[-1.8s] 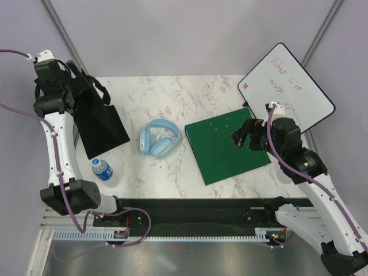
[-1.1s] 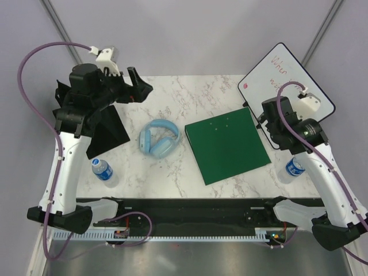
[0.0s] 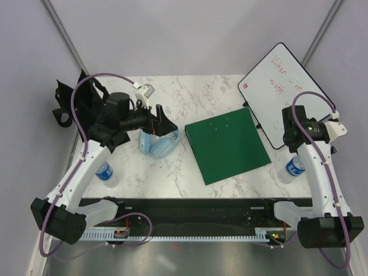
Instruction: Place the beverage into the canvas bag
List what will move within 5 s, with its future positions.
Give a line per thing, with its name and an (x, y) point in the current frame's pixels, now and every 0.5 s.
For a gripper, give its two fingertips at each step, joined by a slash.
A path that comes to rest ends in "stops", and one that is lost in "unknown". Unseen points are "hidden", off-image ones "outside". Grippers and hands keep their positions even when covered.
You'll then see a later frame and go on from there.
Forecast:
water bottle with blue label: (292, 170) (291, 170) (291, 172) (278, 166) (262, 159) (239, 153) (203, 155) (184, 161) (177, 165) stops
robot's left gripper: (163, 123)/(177, 127) (162, 122)/(176, 127) (162, 121)/(176, 126) (161, 121)/(175, 126) (159, 121)/(174, 125) (153, 119)/(169, 120) (139, 118)/(155, 115) (136, 121)/(153, 118) (139, 123)/(155, 120) (147, 137)/(162, 137) (164, 150)/(180, 156)
robot's right gripper: (303, 142)/(314, 160) (302, 150)/(310, 163) (304, 155)/(308, 160) (291, 154)/(297, 158) (282, 145)/(288, 148) (257, 136)/(263, 137) (202, 142)/(207, 141) (181, 149)/(187, 146) (173, 156)/(180, 151) (176, 143)/(193, 136) (204, 129)/(221, 127)

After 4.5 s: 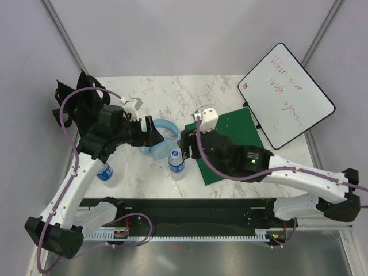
water bottle with blue label: (177, 165) (177, 165) (177, 165) (178, 166) (179, 168) (179, 170) (174, 165) (169, 122) (112, 97) (92, 85) hidden
robot's left gripper: (148, 138)/(163, 138) (166, 150)/(181, 157) (169, 151)/(182, 156) (174, 151)/(180, 153) (174, 154)/(182, 157) (174, 157)/(181, 160) (171, 154)/(177, 157) (164, 110)/(171, 111) (99, 79)/(106, 77) (81, 69)/(89, 67) (64, 69)/(72, 66)
robot's right gripper: (179, 141)/(195, 134) (205, 129)/(222, 127) (210, 131)/(227, 129) (211, 133)/(228, 132) (214, 132)/(231, 131) (215, 132)/(232, 131) (215, 132)/(232, 131) (210, 136)/(230, 135) (199, 144)/(221, 140) (196, 144)/(218, 139) (195, 144)/(217, 139)

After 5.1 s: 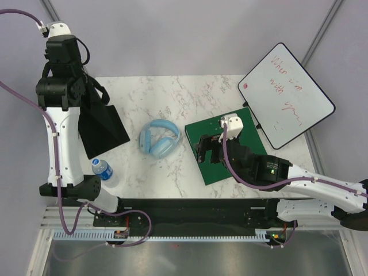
water bottle with blue label: hidden (83, 94) (87, 97) (89, 101) hidden hidden (95, 109) stops
robot's left gripper: (64, 72)/(72, 69) (71, 80)/(78, 78) (76, 85)/(83, 83) (83, 90)/(89, 87) (85, 99)/(91, 96) (81, 100)/(94, 94) (70, 89)/(87, 81) (69, 111)/(89, 100) (81, 133)/(99, 123) (87, 169)/(102, 158) (91, 168)/(103, 158)
robot's right gripper: (195, 144)/(217, 139) (196, 144)/(218, 137) (194, 143)/(216, 137) (193, 143)/(215, 136) (193, 142)/(215, 136) (194, 142)/(216, 136) (194, 142)/(216, 136) (185, 149)/(206, 140) (144, 153)/(161, 139) (148, 150)/(165, 139) (157, 147)/(174, 136)

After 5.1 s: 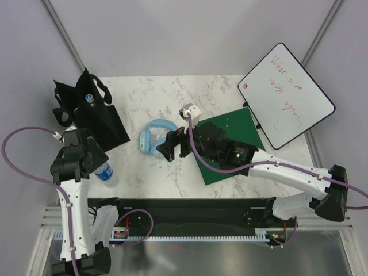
water bottle with blue label: (105, 172) (105, 172) (105, 172) (105, 172) (107, 172) (108, 159) (114, 125) (106, 99) (97, 90) (87, 89) (81, 93)
robot's left gripper: (91, 168)/(103, 158) (93, 168)/(102, 161) (92, 166)/(102, 159) (93, 166)/(102, 159) (95, 164)/(101, 160) (95, 152)/(100, 148) (97, 116)/(103, 113) (89, 81)/(96, 78) (76, 73)/(83, 69) (57, 65)/(65, 62) (62, 72)/(69, 68)
robot's right gripper: (158, 147)/(175, 136) (160, 148)/(176, 137) (160, 148)/(177, 137) (161, 148)/(178, 137) (163, 147)/(180, 136) (163, 146)/(181, 136) (166, 144)/(184, 134) (171, 139)/(190, 129) (174, 138)/(193, 128) stops

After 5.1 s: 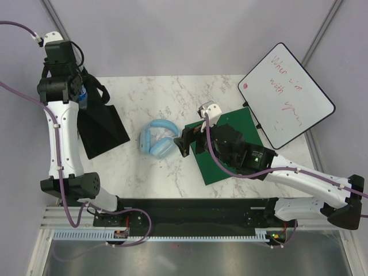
water bottle with blue label: (81, 95) (80, 102) (80, 107) (79, 106) (76, 106) (76, 105) (78, 102) (81, 100) (85, 96) hidden hidden
robot's left gripper: (66, 78)/(73, 75) (72, 87)/(78, 84) (68, 98)/(74, 95) (64, 97)/(70, 94) (60, 96)/(66, 92) (61, 93)/(66, 89) (62, 90)/(68, 86) (63, 89)/(68, 85) (69, 81)/(75, 78) (80, 90)/(86, 87) (83, 95)/(88, 92)
robot's right gripper: (175, 139)/(195, 129) (176, 139)/(195, 129) (176, 140)/(195, 129) (176, 141)/(195, 130) (173, 141)/(193, 131) (173, 141)/(192, 131) (172, 142)/(191, 131) (172, 142)/(191, 131) (171, 142)/(190, 132) (170, 144)/(189, 133) (169, 145)/(187, 134)

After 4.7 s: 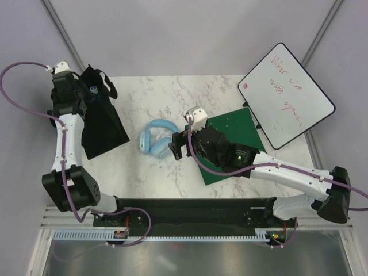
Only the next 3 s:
robot's left gripper: (82, 94)/(87, 91) (87, 99)/(92, 96) (88, 105)/(95, 101) (80, 109)/(93, 102) (72, 101)/(87, 93) (78, 83)/(98, 75) (133, 111)/(150, 113)
robot's right gripper: (170, 144)/(189, 133) (169, 145)/(187, 134) (168, 146)/(186, 135) (168, 146)/(186, 135) (168, 145)/(187, 135) (172, 143)/(192, 134) (196, 133)/(219, 128)

